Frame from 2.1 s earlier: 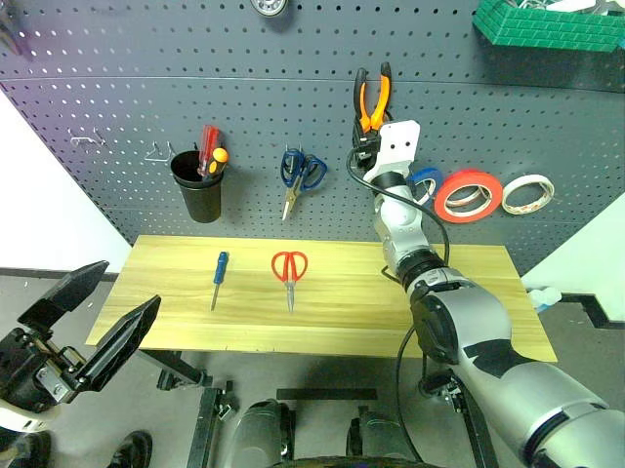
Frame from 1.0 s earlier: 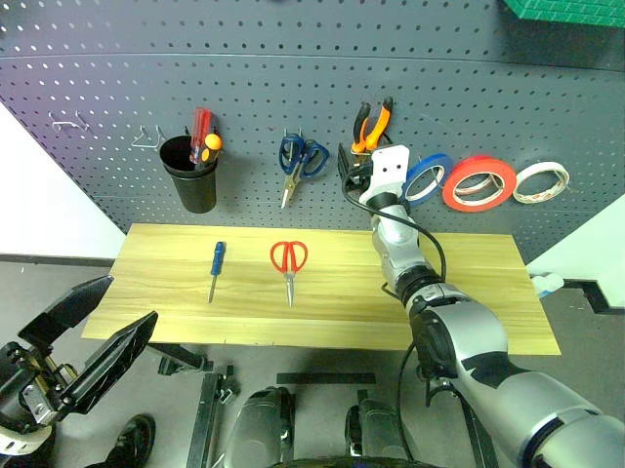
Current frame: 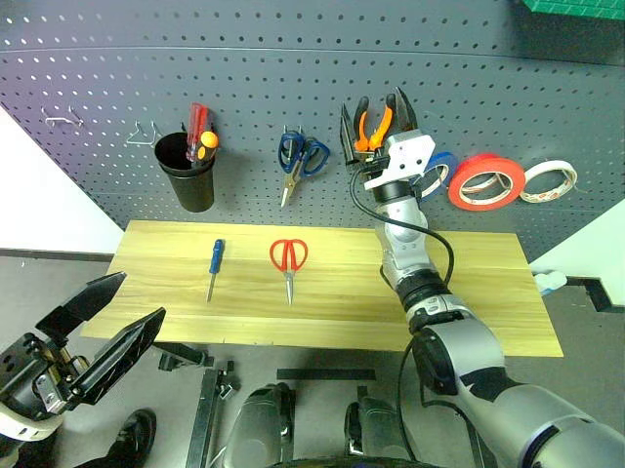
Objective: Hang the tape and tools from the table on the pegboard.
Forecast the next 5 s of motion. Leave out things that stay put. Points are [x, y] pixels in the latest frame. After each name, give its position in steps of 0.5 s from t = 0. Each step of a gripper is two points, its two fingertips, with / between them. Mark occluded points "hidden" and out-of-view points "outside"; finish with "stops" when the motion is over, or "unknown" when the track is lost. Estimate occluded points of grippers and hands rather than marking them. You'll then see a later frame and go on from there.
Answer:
orange and black pliers: [372, 133] [374, 136] [372, 136] [370, 144] [371, 145] [372, 146] [371, 146] [373, 145] [366, 146] [360, 153] [357, 157]
red-handled scissors: [289, 265] [290, 265] [288, 267] [289, 270] [289, 271] [290, 271] [290, 271] [291, 271] [288, 272] [287, 276] [287, 279]
blue-handled screwdriver: [216, 264] [216, 264] [215, 265] [217, 268] [218, 269] [220, 269] [219, 270] [220, 270] [215, 272] [215, 276] [216, 279]
left gripper: [126, 273]/[165, 308] [134, 266]/[170, 301] [159, 265]/[190, 298] [188, 266]/[218, 290] [206, 269]/[240, 279] [214, 277]/[257, 286] [218, 282]/[264, 290] [229, 281]/[274, 290] [236, 272]/[278, 284] [244, 265]/[284, 277] [250, 260]/[286, 272]
right gripper: [344, 103]/[396, 87] [358, 102]/[421, 83] [349, 217]/[391, 193] [345, 294]/[367, 261] [353, 304]/[364, 267] [365, 304]/[382, 274] [366, 301]/[399, 272] [327, 290]/[369, 263] [324, 252]/[368, 229] [345, 253]/[388, 231] [370, 284]/[406, 262]

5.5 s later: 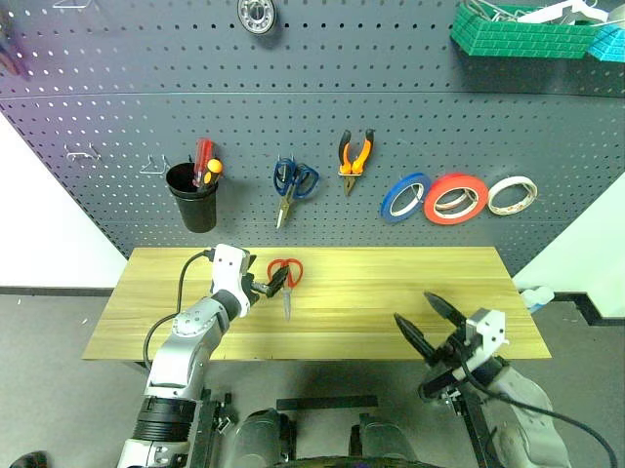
orange and black pliers: [353, 161] [357, 157] [356, 152] [360, 140] [364, 127] [366, 120] stops
red-handled scissors: [286, 283] [287, 279] [285, 277] [284, 271] [283, 263] [283, 259] [283, 258] [282, 257] [283, 257] [280, 257] [270, 257]
blue-handled screwdriver: [217, 283] [217, 279] [213, 279] [210, 272] [206, 264] [206, 261] stops
left gripper: [256, 255]/[289, 266] [252, 260]/[285, 271] [243, 266]/[282, 277] [243, 275]/[282, 285] [247, 281]/[286, 289] [250, 282]/[288, 289] [252, 279]/[289, 286] [262, 276]/[297, 280] [269, 276]/[291, 279] [274, 276]/[285, 278] [264, 276]/[270, 278]
right gripper: [394, 314]/[425, 292] [407, 351]/[428, 312] [421, 353]/[436, 311] [432, 369]/[449, 325] [447, 397]/[463, 348] [459, 392]/[482, 346] [463, 391]/[487, 347] [464, 392]/[488, 347] [467, 394]/[492, 348] [471, 392]/[496, 345] [472, 387]/[497, 340]

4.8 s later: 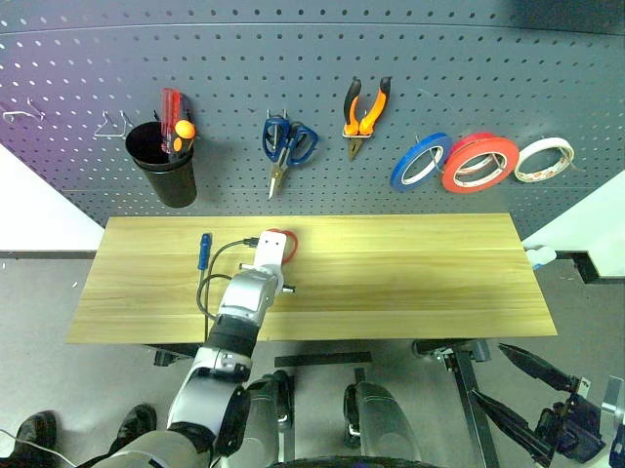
orange and black pliers: [363, 117] [366, 117] [366, 118] [367, 120] [362, 128] [356, 138] [355, 144] [351, 145] stops
red-handled scissors: [278, 257] [272, 253] [276, 251] [276, 238] [280, 223] [287, 211] [286, 200] [282, 195] [271, 190] [282, 190] [288, 185]
blue-handled screwdriver: [203, 259] [205, 259] [206, 259] [208, 261] [208, 266] [210, 273] [212, 276] [210, 277] stops
left gripper: [276, 276]/[282, 277] [264, 273]/[270, 275] [264, 270]/[270, 272] [263, 257]/[269, 259] [267, 241]/[274, 244] [272, 229]/[279, 232] [271, 218]/[278, 221] [267, 214]/[274, 216] [258, 210]/[265, 213] [270, 209]/[277, 212] [275, 203]/[282, 206]
right gripper: [473, 391]/[498, 344] [465, 385]/[491, 339] [458, 377]/[485, 331] [453, 384]/[475, 331] [440, 401]/[465, 338] [440, 390]/[468, 327] [438, 325]/[459, 281] [440, 313]/[459, 272] [442, 316]/[461, 273] [439, 323]/[457, 278] [444, 326]/[459, 279]

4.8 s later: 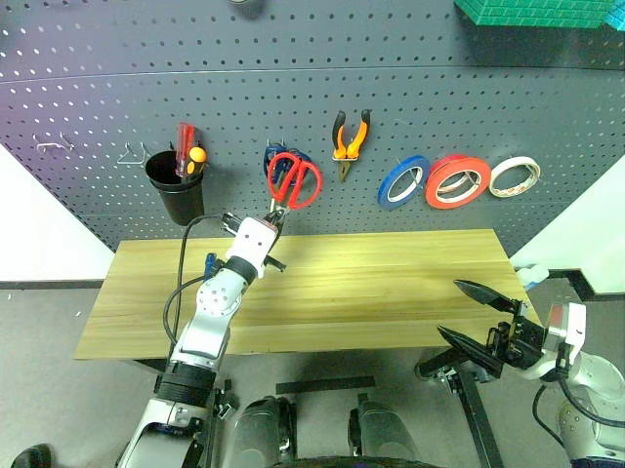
orange and black pliers: [349, 144] [348, 142] [352, 139] [351, 138] [351, 138] [353, 132] [355, 123] [358, 116] [360, 112] [361, 107] [360, 104]
red-handled scissors: [289, 189] [287, 181] [285, 178] [280, 177] [281, 178] [281, 175] [278, 168] [278, 162] [278, 158] [278, 155] [276, 153]
blue-handled screwdriver: [207, 278] [206, 277] [207, 275] [206, 275] [206, 275] [204, 272] [201, 267] [200, 262] [199, 259] stops
left gripper: [277, 209]/[284, 212] [275, 199]/[282, 202] [271, 196]/[284, 201] [253, 204]/[288, 221] [239, 244]/[273, 259] [191, 247]/[230, 254] [166, 258]/[208, 262] [162, 267]/[204, 270] [168, 266]/[207, 268] [179, 264]/[210, 265] [193, 262]/[200, 264]
right gripper: [437, 327]/[454, 281] [450, 317]/[463, 271] [453, 299]/[465, 255] [447, 296]/[461, 250] [434, 286]/[448, 240] [430, 296]/[443, 250] [429, 307]/[441, 261] [432, 315]/[444, 268] [435, 321]/[448, 274] [438, 328]/[451, 280] [444, 333]/[456, 284]

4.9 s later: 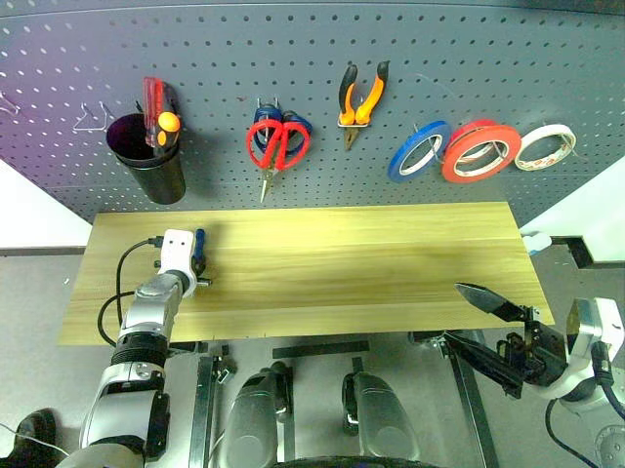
orange and black pliers: [359, 104] [360, 104] [358, 119] [355, 133] [353, 148] [355, 155] [353, 157] [351, 157] [351, 157] [352, 157] [346, 159]
red-handled scissors: [275, 153] [277, 153] [280, 163] [282, 173] [285, 184] [290, 189] [289, 190] [288, 191] [287, 191] [290, 191] [285, 193]
blue-handled screwdriver: [197, 256] [194, 262] [204, 253] [213, 244] [228, 234] [212, 175] [198, 118] [179, 114] [183, 146] [183, 180] [178, 182]
left gripper: [193, 261]/[201, 262] [189, 267]/[197, 269] [199, 257]/[208, 260] [208, 247]/[218, 250] [221, 236]/[232, 241] [205, 173]/[219, 179] [189, 117]/[205, 124] [172, 116]/[187, 122] [171, 140]/[193, 146] [164, 150]/[211, 164] [214, 193]/[249, 214]
right gripper: [443, 332]/[455, 284] [447, 334]/[458, 285] [446, 318]/[455, 271] [444, 302]/[451, 257] [440, 289]/[447, 245] [436, 287]/[443, 244] [429, 282]/[439, 239] [423, 279]/[436, 236] [426, 284]/[437, 241] [425, 278]/[439, 236] [427, 276]/[440, 234]

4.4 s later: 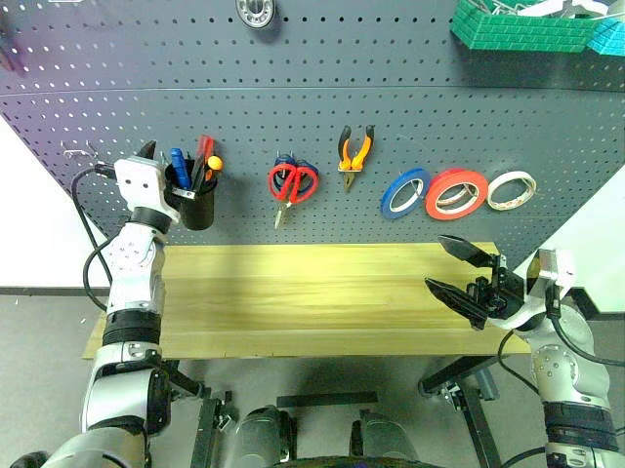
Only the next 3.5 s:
orange and black pliers: [353, 157] [347, 158] [341, 160] [338, 161] stops
red-handled scissors: [291, 191] [286, 192] [281, 194] [277, 196] stops
blue-handled screwdriver: [184, 179] [179, 182] [174, 184] [171, 186] stops
left gripper: [154, 141]/[203, 154] [204, 184]/[242, 204] [255, 227]/[280, 254] [252, 279]/[263, 304] [228, 276]/[243, 299] [215, 278]/[235, 299] [213, 278]/[241, 286] [193, 277]/[229, 276]
right gripper: [425, 279]/[438, 236] [427, 276]/[440, 235] [429, 274]/[441, 233] [429, 285]/[439, 245] [425, 298]/[436, 258] [422, 308]/[436, 271] [422, 286]/[450, 271] [418, 274]/[454, 273]

